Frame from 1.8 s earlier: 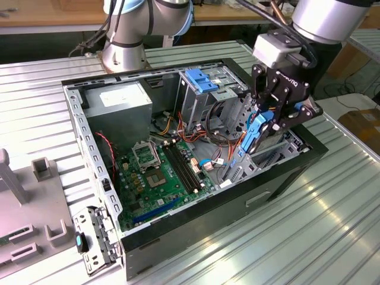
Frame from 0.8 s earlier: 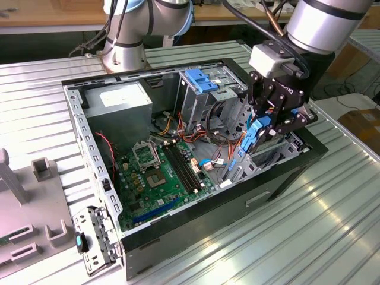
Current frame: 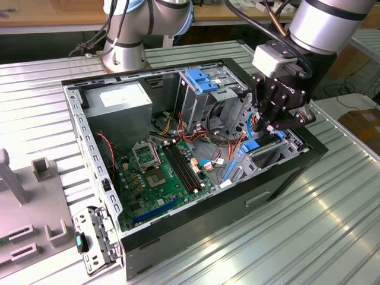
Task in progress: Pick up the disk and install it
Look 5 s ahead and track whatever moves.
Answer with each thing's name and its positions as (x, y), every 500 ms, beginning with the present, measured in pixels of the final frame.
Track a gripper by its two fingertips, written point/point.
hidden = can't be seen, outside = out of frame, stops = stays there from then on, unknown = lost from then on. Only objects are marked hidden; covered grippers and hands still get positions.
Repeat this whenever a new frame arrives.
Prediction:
gripper: (261, 129)/(265, 133) (274, 127)/(274, 128) (274, 127)/(274, 128) (274, 127)/(274, 127) (274, 127)/(274, 127) (274, 127)/(275, 127) (282, 124)/(282, 125) (284, 123)/(284, 124) (283, 120)/(290, 125) (284, 114)/(293, 120) (283, 113)/(293, 119)

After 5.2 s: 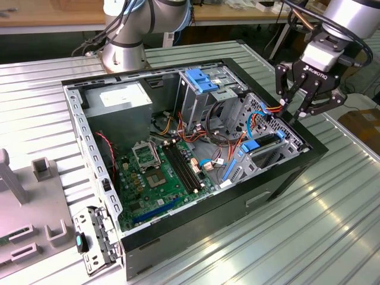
gripper: (283, 113)/(293, 119) (283, 113)/(293, 119) (283, 113)/(293, 119) (283, 113)/(294, 118) (285, 111)/(296, 116) (287, 108)/(297, 113) (286, 108)/(297, 112) (285, 108)/(295, 111) (279, 103)/(289, 106) stops

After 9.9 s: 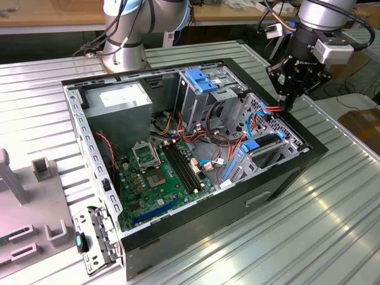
black power connector with colored wires: (284, 109) (284, 109) (283, 110) (282, 111) (282, 111) (281, 112) (280, 112) (279, 113) (277, 114) (273, 116) (272, 118)
gripper: (284, 106)/(287, 106) (284, 107)/(287, 107) (284, 108)/(287, 108) (283, 108)/(286, 109) (282, 109)/(285, 110) (281, 109)/(284, 111) (280, 110)/(283, 111) (279, 110)/(282, 111) (278, 110)/(281, 112) (273, 112)/(276, 114) (275, 116)/(277, 118)

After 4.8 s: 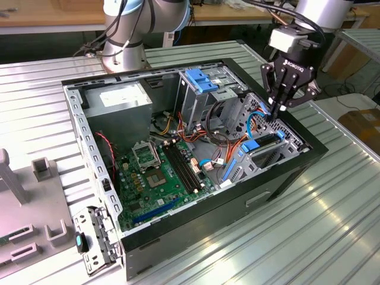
black power connector with colored wires: (271, 118) (272, 120) (272, 122) (272, 125) (272, 127) (272, 129) (271, 130) stops
gripper: (274, 115)/(276, 116) (275, 117)/(277, 119) (276, 120)/(278, 122) (275, 122)/(277, 124) (275, 125)/(277, 127) (273, 126)/(276, 128) (274, 127)/(276, 129) stops

